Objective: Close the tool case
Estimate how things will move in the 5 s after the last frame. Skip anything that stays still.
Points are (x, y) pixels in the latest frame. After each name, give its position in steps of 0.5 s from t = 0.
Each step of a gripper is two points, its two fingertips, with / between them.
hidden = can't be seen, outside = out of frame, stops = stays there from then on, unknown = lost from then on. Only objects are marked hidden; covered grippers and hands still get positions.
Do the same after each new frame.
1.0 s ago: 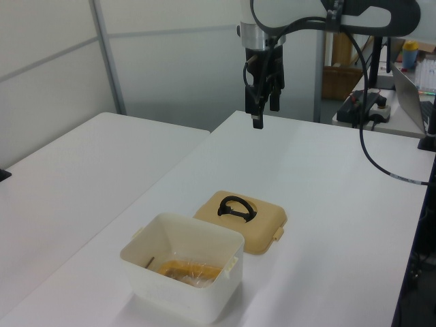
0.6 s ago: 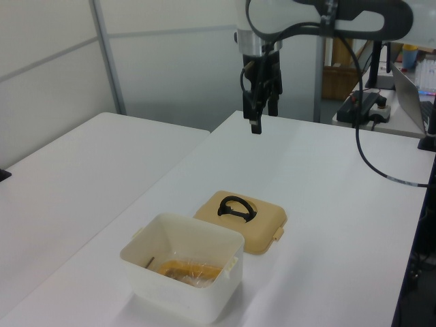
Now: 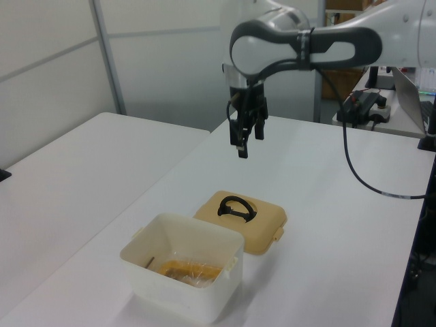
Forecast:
tan case lid with black handle: (240, 222) (240, 222) (240, 222) (240, 222) (240, 222) (243, 208) (241, 182) (223, 183) (205, 210) (195, 232) (187, 243)
gripper: (259, 140)/(244, 157) (249, 171)/(234, 189) (249, 187)/(234, 204) (243, 194)/(230, 210) (239, 203)/(234, 209) (241, 195)/(240, 197) (245, 155)/(243, 157) (225, 161)/(222, 163) (201, 191)/(198, 193) (192, 211)/(190, 213) (186, 216)/(184, 218)

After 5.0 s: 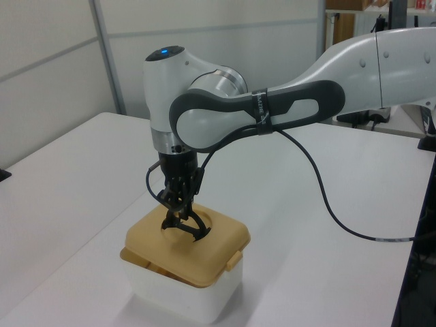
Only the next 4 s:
gripper: (187, 215)/(184, 218) (181, 219)/(178, 221) (185, 215)/(175, 225) (191, 187)/(169, 207) (239, 116)/(216, 131) (267, 103)/(247, 119) (278, 116)/(259, 133) (277, 119)/(258, 135) (277, 121)/(258, 138)

